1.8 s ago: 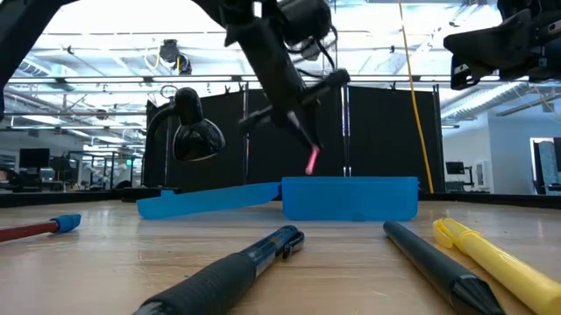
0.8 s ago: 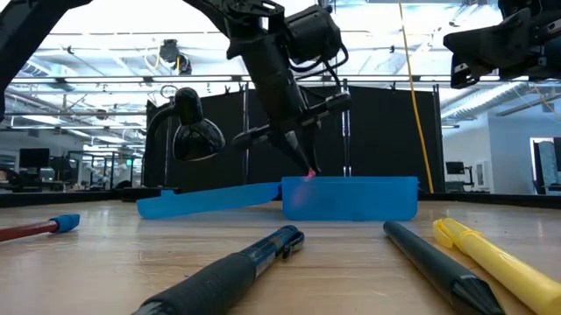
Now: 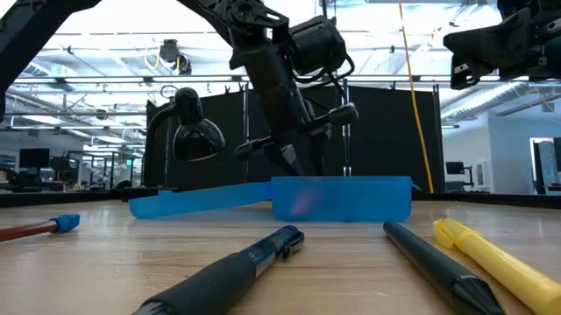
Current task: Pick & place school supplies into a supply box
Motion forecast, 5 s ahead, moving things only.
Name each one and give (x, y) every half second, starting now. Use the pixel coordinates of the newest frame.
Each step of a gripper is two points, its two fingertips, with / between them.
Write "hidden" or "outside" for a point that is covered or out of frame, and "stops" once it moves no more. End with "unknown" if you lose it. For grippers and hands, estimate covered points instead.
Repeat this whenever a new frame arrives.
red pencil with blue eraser cap: (37, 228) (37, 228) (37, 228) (37, 228) (37, 228) (33, 228) (19, 219) (168, 30) (253, 101) (299, 167) (309, 164)
robot's left gripper: (313, 188)/(328, 183) (320, 167)/(339, 161) (238, 73)/(251, 70) (41, 155)/(69, 159) (22, 214)/(86, 217) (16, 264)/(52, 268) (43, 226)/(48, 226) (211, 66)/(216, 64) (299, 105)/(302, 104) (315, 161)/(317, 160) (312, 161)/(314, 160)
robot's right gripper: (450, 54)/(450, 54) (450, 54)/(450, 54) (451, 64)/(451, 64) (452, 71)/(452, 71) (451, 66)/(451, 66) (451, 67)/(451, 67) (451, 67)/(451, 67) (451, 62)/(451, 62) (451, 58)/(451, 58) (451, 58)/(451, 58) (450, 49)/(450, 49)

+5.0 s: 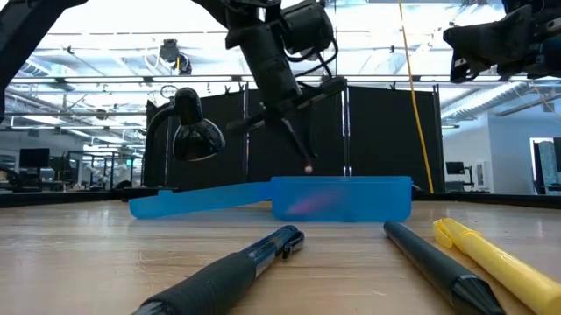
red pencil with blue eraser cap: (309, 164) (298, 170) hidden hidden hidden hidden hidden hidden hidden hidden hidden
robot's left gripper: (312, 161)/(314, 160) (303, 166)/(306, 165) (298, 191)/(300, 191) (297, 206)/(301, 205) (293, 197)/(308, 193) (288, 109)/(301, 104) (236, 41)/(236, 41) (184, 72)/(184, 72) (170, 107)/(170, 106) (170, 102)/(171, 102) (169, 108)/(169, 108)
robot's right gripper: (450, 49)/(450, 49) (450, 54)/(450, 54) (451, 55)/(451, 55) (451, 59)/(451, 59) (451, 58)/(451, 58) (466, 45)/(466, 45) (464, 29)/(464, 29) (462, 14)/(462, 14) (404, 69)/(404, 69) (363, 136)/(363, 136) (335, 148)/(334, 148)

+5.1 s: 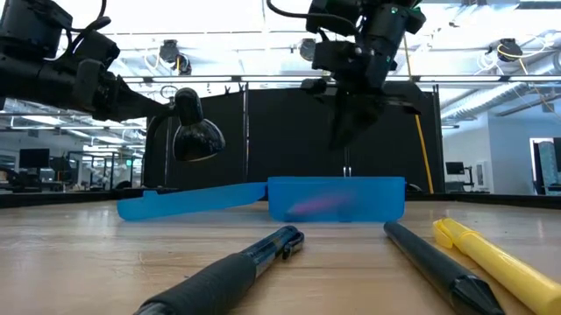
blue plastic supply box: (270, 199) (270, 199) (270, 199) (271, 199) (273, 196) (277, 190) (275, 197) stops
pink pen: (318, 204) (318, 204) (318, 204) (319, 204) (320, 202) (322, 197) (317, 192) (325, 170) (309, 167) hidden hidden
robot's right gripper: (332, 150)/(329, 149) (334, 159)/(326, 157) (350, 179)/(339, 177) (356, 196)/(346, 193) (353, 196)/(343, 193) (356, 204)/(348, 202) (351, 201)/(349, 200) (333, 162)/(330, 162) (317, 165)/(315, 164) (306, 192)/(304, 192) (303, 190)/(300, 189)

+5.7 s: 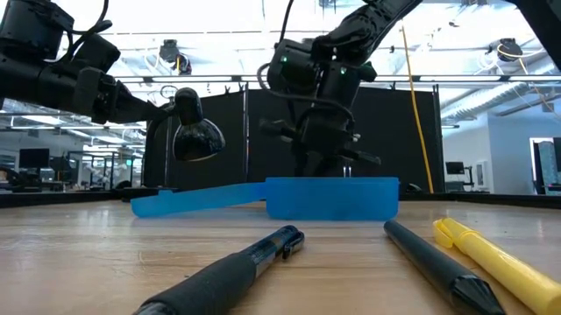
robot's left gripper: (169, 113)/(169, 113) (169, 114)/(168, 113) (169, 113)/(169, 112) (169, 112)/(169, 111) (169, 111)/(169, 111) (169, 110)/(169, 110) (168, 118)/(167, 118) (166, 124)/(165, 124) (168, 113)/(168, 113) stops
robot's right gripper: (300, 199)/(298, 198) (298, 204)/(294, 203) (306, 205)/(299, 202) (306, 188)/(299, 185) (307, 153)/(300, 150) outside outside outside outside outside outside

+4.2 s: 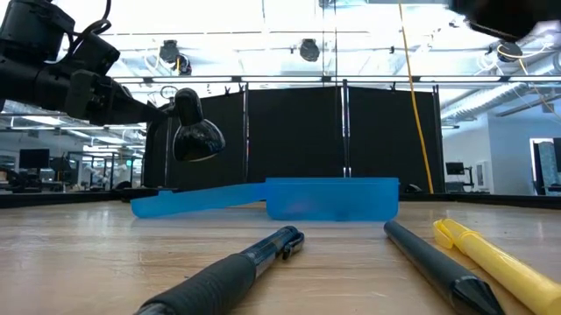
pink highlighter: hidden hidden hidden (552, 233) (517, 157) (436, 82) (324, 106) (307, 159) (305, 189) (303, 207) (302, 207)
robot's left gripper: (168, 114)/(168, 114) (168, 115)/(167, 115) (166, 111)/(165, 111) (166, 111)/(164, 111) (166, 111)/(164, 111) (166, 112)/(164, 111) (164, 117)/(163, 117) (162, 126)/(161, 125) stops
robot's right gripper: outside outside outside outside outside (410, 44)/(414, 48) (321, 99)/(324, 101) (297, 159)/(299, 161) (304, 194)/(307, 195) (312, 203)/(317, 205) (295, 184)/(305, 189)

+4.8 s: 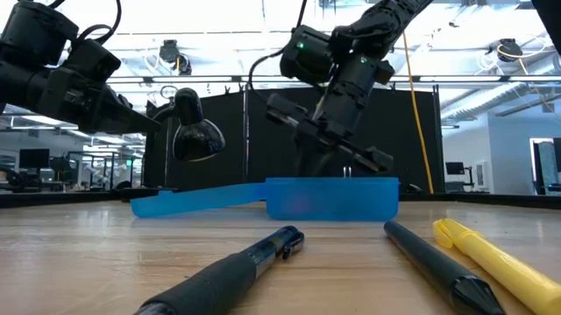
robot's left gripper: (161, 125)/(160, 124) (161, 125)/(159, 124) (158, 123)/(157, 120) (82, 24)/(74, 16) outside outside (185, 102)/(194, 96) (218, 93)/(297, 26) (192, 166)/(313, 92) (149, 243)/(218, 229) (185, 299)/(270, 286)
robot's right gripper: (294, 191)/(302, 195) (291, 119)/(299, 126) outside (404, 52)/(404, 52) (450, 77)/(450, 77) (471, 81)/(471, 81) (477, 65)/(477, 65) stops

